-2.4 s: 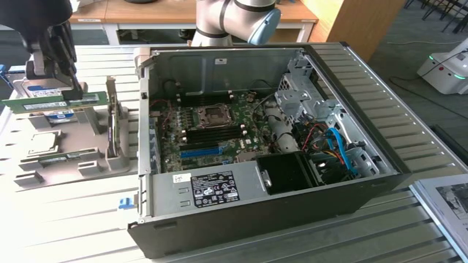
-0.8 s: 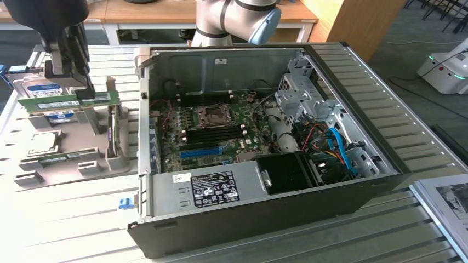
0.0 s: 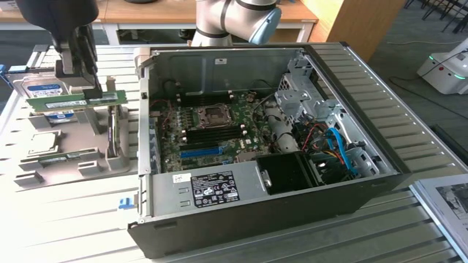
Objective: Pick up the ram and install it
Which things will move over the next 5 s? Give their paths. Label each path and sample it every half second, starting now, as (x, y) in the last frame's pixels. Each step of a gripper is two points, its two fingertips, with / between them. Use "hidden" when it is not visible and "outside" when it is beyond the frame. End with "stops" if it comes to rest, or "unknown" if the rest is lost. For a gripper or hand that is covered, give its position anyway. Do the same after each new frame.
green RAM stick: (78, 101) (82, 101) (87, 100) (91, 100) (96, 100) (101, 100) (105, 99) (110, 99) (115, 99) (120, 98) (125, 98)
black robot gripper: (94, 98)/(95, 94) (98, 98)/(100, 94) (103, 97)/(104, 94) (107, 97)/(109, 94) (112, 97)/(113, 93) (116, 97)/(117, 93) (121, 96)/(121, 93) (126, 96)/(126, 92) (130, 96)/(131, 92) (135, 95)/(136, 92) (140, 95)/(141, 91)

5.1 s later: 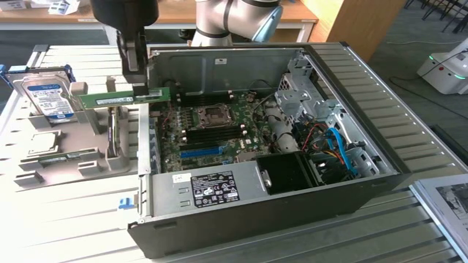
green RAM stick: (126, 98) (131, 97) (136, 96) (141, 96) (145, 96) (150, 96) (156, 96) (161, 95) (167, 95) (173, 94) (178, 94)
black robot gripper: (141, 95)/(142, 91) (146, 95)/(147, 91) (151, 94)/(152, 91) (156, 94)/(157, 90) (161, 94)/(161, 90) (165, 94)/(166, 90) (172, 93)/(172, 89) (177, 92)/(177, 89) (183, 92)/(183, 88) (189, 91)/(189, 88) (194, 91)/(194, 88)

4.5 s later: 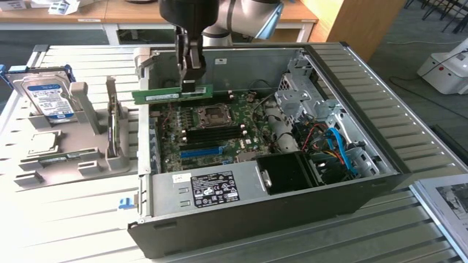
green RAM stick: (173, 94) (178, 94) (183, 94) (187, 94) (192, 94) (197, 93) (201, 93) (206, 93) (209, 93) (210, 92) (212, 92)
black robot gripper: (189, 91)/(189, 88) (194, 91)/(194, 88) (199, 91)/(199, 88) (204, 91)/(204, 87) (209, 91)/(208, 87) (214, 90)/(213, 87) (218, 90)/(218, 86) (223, 89)/(222, 86) (225, 89)/(225, 86) (227, 89)/(227, 86) (229, 89)/(229, 86)

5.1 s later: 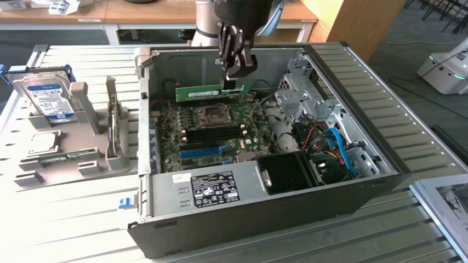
green RAM stick: (213, 92) (213, 92) (213, 92) (213, 91) (213, 90) (212, 88) (212, 87) (211, 85) stops
black robot gripper: (230, 89)/(229, 85) (230, 89)/(229, 85) (230, 89)/(229, 85) (229, 88)/(229, 84) (229, 87)/(228, 83) (228, 85)/(228, 81) (228, 83)/(227, 80) (227, 82)/(227, 79) stops

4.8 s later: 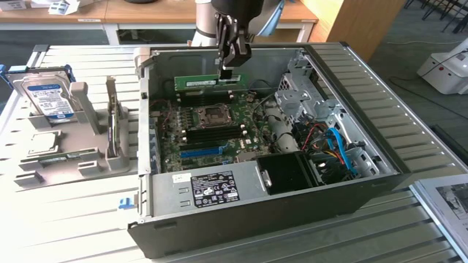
green RAM stick: (210, 83) (210, 83) (211, 83) (213, 83) (216, 83) (218, 83) stops
black robot gripper: (226, 79)/(225, 76) (226, 79)/(225, 76) (227, 80)/(226, 77) (229, 80)/(229, 77) (232, 80)/(231, 77) stops

